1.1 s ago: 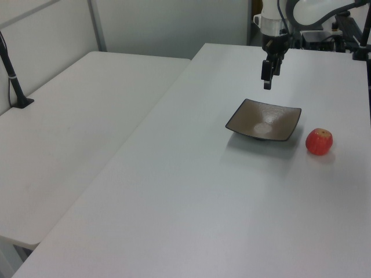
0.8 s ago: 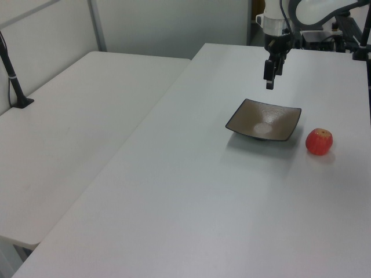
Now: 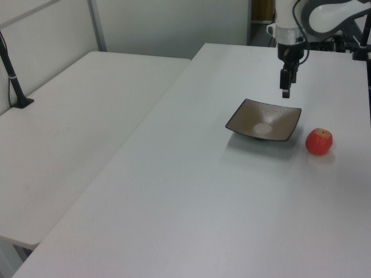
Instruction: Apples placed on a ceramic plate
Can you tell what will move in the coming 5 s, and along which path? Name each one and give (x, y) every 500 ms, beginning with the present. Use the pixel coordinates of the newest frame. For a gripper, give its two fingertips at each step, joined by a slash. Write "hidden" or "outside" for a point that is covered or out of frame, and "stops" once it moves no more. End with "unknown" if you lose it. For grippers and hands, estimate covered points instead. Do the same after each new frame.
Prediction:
red apple: (319, 142) (319, 142) (319, 142) (319, 142) (318, 142) (316, 141) (308, 130) (294, 110) (275, 100) (262, 111) (261, 116)
gripper: (293, 84)/(287, 98) (315, 98)/(311, 113) (326, 116)/(325, 132) (323, 127)/(323, 144) (321, 133)/(322, 146) (320, 133)/(321, 146) (313, 123)/(313, 135) (300, 100)/(298, 111) (280, 91)/(276, 101) (270, 104)/(265, 114) (269, 101)/(264, 115)

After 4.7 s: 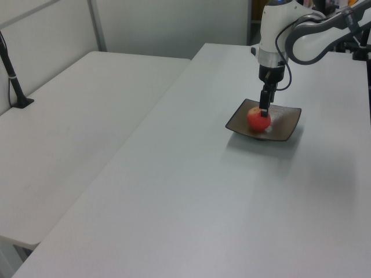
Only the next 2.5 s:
gripper: (270, 103)/(264, 116) (268, 99)/(262, 113) (277, 83)/(270, 96) (280, 65)/(268, 76) (278, 64)/(269, 74) (280, 68)/(272, 79)

